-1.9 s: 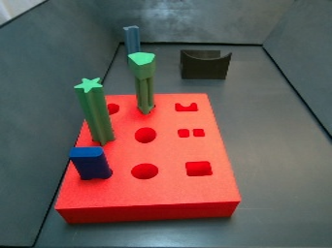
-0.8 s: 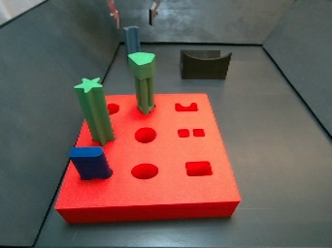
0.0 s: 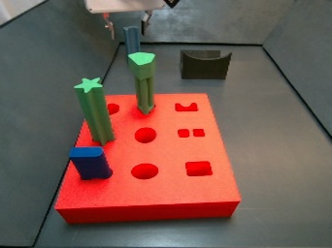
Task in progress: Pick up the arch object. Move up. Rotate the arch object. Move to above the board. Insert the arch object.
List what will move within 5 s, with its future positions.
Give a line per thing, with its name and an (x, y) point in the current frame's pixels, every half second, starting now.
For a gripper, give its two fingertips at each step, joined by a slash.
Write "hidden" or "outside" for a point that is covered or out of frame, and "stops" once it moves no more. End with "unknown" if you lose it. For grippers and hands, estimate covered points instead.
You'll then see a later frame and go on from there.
blue-gray arch peg: (133, 46) (131, 46) (130, 45) (131, 40) (135, 26) (140, 14) (145, 5) stops
gripper: (143, 36)/(116, 39) (136, 36)/(124, 37) (136, 36)/(124, 37) (137, 33)/(125, 34) (139, 14)/(125, 15) outside outside outside outside outside outside

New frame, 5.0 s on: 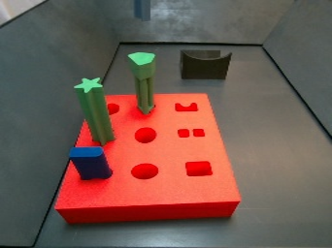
blue-gray arch peg: (142, 6) (142, 6) (141, 6) (141, 6) (142, 5) (143, 5) (144, 5) (144, 12) (145, 23) (146, 44) (147, 57)
gripper: outside outside outside outside outside outside outside outside (138, 14)/(154, 14) (140, 37)/(154, 37) (141, 49)/(155, 49)

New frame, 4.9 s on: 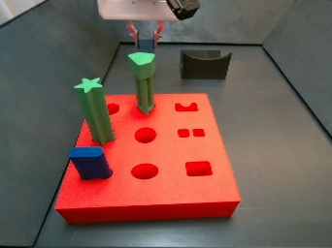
gripper: (140, 48)/(155, 48) (134, 49)/(161, 49) (131, 32)/(164, 32) (129, 26)/(163, 24) (131, 29)/(161, 22) (134, 30)/(157, 21) (140, 31)/(152, 20) (146, 32)/(146, 20) (152, 31)/(141, 20) (157, 30)/(136, 21) (161, 28)/(132, 23)

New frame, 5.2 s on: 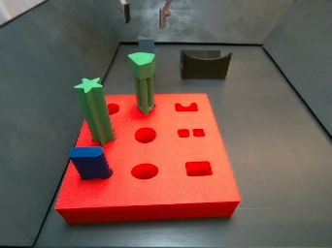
blue-gray arch peg: (147, 57) (147, 57) (147, 57) (147, 57) (143, 48) (138, 25) (135, 11) hidden hidden hidden (169, 2)
gripper: (162, 27)/(131, 24) (163, 26)/(129, 25) (162, 40)/(129, 40) (162, 56)/(131, 56) (151, 47)/(137, 47) (147, 24)/(132, 24) outside outside outside outside outside

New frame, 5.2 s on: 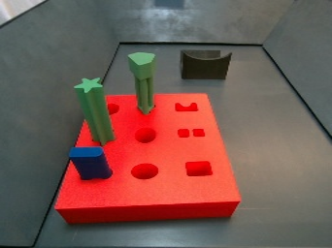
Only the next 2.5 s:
blue-gray arch peg: (169, 2) (177, 27) (186, 53) (188, 70) (187, 81) (189, 94)
gripper: outside (204, 16)/(179, 16) (204, 55)/(181, 55) (195, 81)/(174, 80) (200, 85)/(179, 84) (200, 97)/(180, 96)

